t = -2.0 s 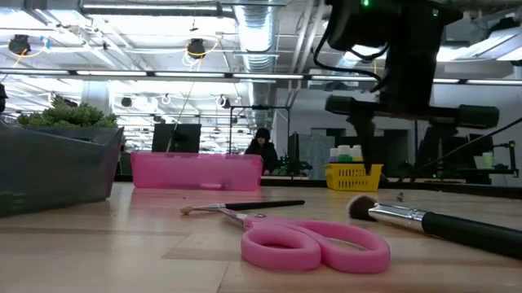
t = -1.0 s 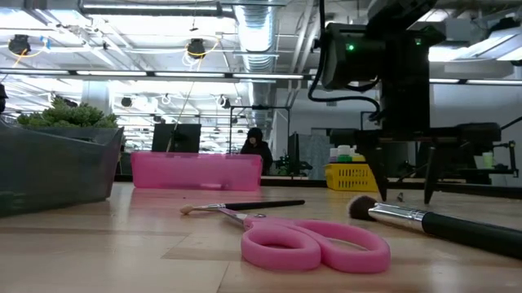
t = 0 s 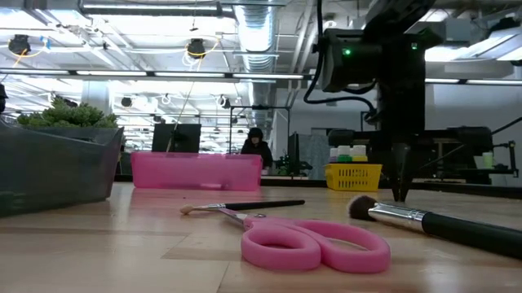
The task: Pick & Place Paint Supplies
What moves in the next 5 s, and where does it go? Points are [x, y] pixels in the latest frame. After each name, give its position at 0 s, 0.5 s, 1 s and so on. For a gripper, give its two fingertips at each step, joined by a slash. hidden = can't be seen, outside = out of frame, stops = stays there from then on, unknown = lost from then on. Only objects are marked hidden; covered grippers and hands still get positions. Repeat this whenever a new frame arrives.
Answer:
thin long paintbrush: [400, 197] [385, 136] [327, 16] hidden hidden hidden hidden hidden hidden [237, 22] [232, 51]
robot's left gripper: outside outside outside outside outside outside outside outside outside [252, 4]/[252, 3] [230, 59]/[230, 59]
robot's right gripper: [402, 207]/[403, 207] [383, 152]/[383, 152] [330, 23]/[330, 23] outside outside outside outside outside outside outside [326, 23]/[345, 44]

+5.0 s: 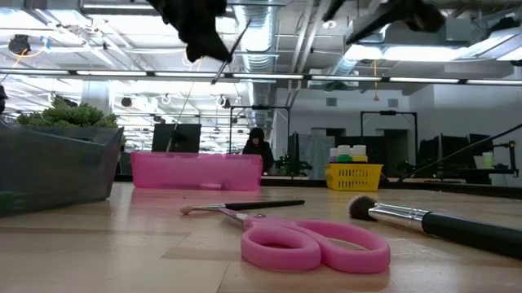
thin long paintbrush: [232, 51] [219, 100] [210, 138] hidden hidden hidden hidden hidden hidden hidden hidden
robot's left gripper: [230, 59]/[230, 59] [217, 105]/[217, 105] [201, 143]/[201, 143] [191, 167]/[191, 167] [190, 162]/[189, 162] [184, 103]/[184, 101] [180, 43]/[178, 34] [167, 79]/[159, 67] [193, 167]/[186, 165] [198, 194]/[192, 194] [192, 214]/[189, 217]
robot's right gripper: [326, 23]/[345, 44] [332, 28]/[352, 48] [330, 30]/[351, 49] [331, 31]/[351, 50] [331, 31]/[351, 50] [346, 45]/[367, 61] [354, 45]/[374, 60] [359, 40]/[376, 55] [363, 40]/[379, 55] [365, 42]/[381, 57] [366, 43]/[383, 57]

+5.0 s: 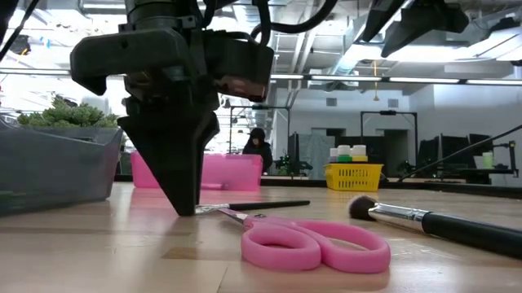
slim black brush with tan bristles: [246, 206] [262, 203] [249, 174] [235, 146] [222, 118] hidden hidden hidden hidden hidden hidden
robot's left gripper: [192, 214]/[189, 217] [196, 209]/[196, 209] [215, 142]/[215, 142] [216, 114]/[216, 114] [205, 118]/[205, 118] [187, 134]/[187, 134] [171, 162]/[171, 162] [173, 162]/[173, 162] [173, 162]/[172, 162] [176, 149]/[175, 150] [193, 92]/[193, 92]
robot's right gripper: [366, 43]/[383, 57] [367, 41]/[383, 56] [369, 22]/[384, 40] [366, 4]/[381, 22] [356, 14]/[372, 30] [353, 16]/[370, 31] [351, 16]/[367, 31] [351, 16]/[367, 31] [351, 16]/[367, 31] [351, 16]/[367, 31] [342, 33]/[361, 49]

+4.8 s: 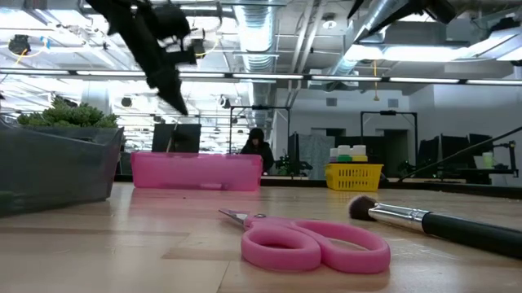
thick black brush with silver ferrule: [445, 226] [445, 226] [445, 226] [445, 226] [445, 226] [445, 226] [445, 226] [443, 227] [442, 227] [423, 201] [345, 79]
robot's left gripper: [186, 117]/[186, 118] [204, 65]/[205, 63] [225, 28]/[226, 24] [226, 27]/[227, 22] [225, 27]/[226, 23] [224, 29]/[225, 25] [224, 29]/[225, 25] [224, 29]/[225, 25] [224, 30]/[225, 25] [224, 30]/[225, 25] [234, 32]/[236, 28]
robot's right gripper: [350, 19]/[367, 35] [318, 50]/[340, 68] [274, 55]/[297, 78] [264, 62]/[293, 87] [309, 96]/[361, 108] [329, 148]/[378, 153] [340, 175]/[384, 177] [341, 212]/[386, 211] [349, 211]/[374, 211] [356, 206]/[357, 206] [320, 66]/[321, 66]

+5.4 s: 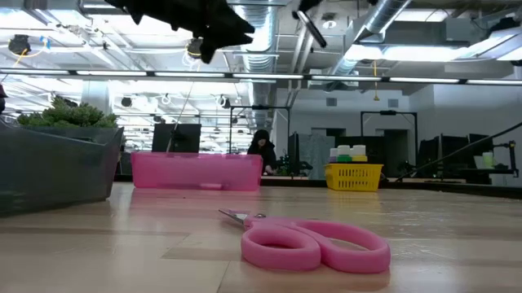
thick black brush with silver ferrule: [310, 27] [278, 11] [264, 2] [263, 2] [245, 33] [229, 68] [218, 117] [203, 165] [203, 165] hidden hidden
robot's left gripper: [251, 40]/[252, 32] [264, 13]/outside [265, 12]/outside [266, 3]/outside [264, 8]/[263, 4] [229, 73]/[229, 72] [218, 125]/[218, 125] [196, 165]/[196, 165] [196, 166]/[195, 166] [197, 166]/[196, 166] [204, 132]/[203, 132]
robot's right gripper: [302, 15]/[302, 15] outside outside outside outside outside outside outside outside outside outside

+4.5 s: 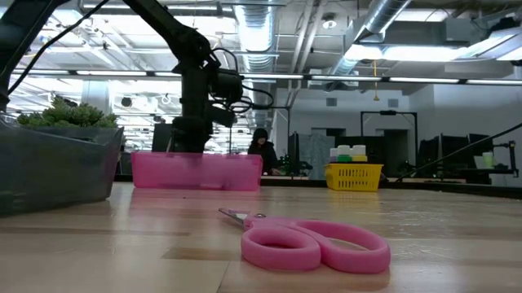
robot's left gripper: [197, 166]/[196, 166] [204, 132]/[203, 132] [211, 68]/[210, 64] [192, 51]/[191, 47] [182, 19]/[181, 13] [179, 3]/outside outside [178, 0]/outside [174, 10]/outside stops
robot's right gripper: outside outside [300, 0]/[316, 14] [302, 1]/[319, 16] [308, 3]/[326, 17] outside/[274, 16] outside outside outside [224, 74]/[291, 118] [330, 149]/[401, 172]

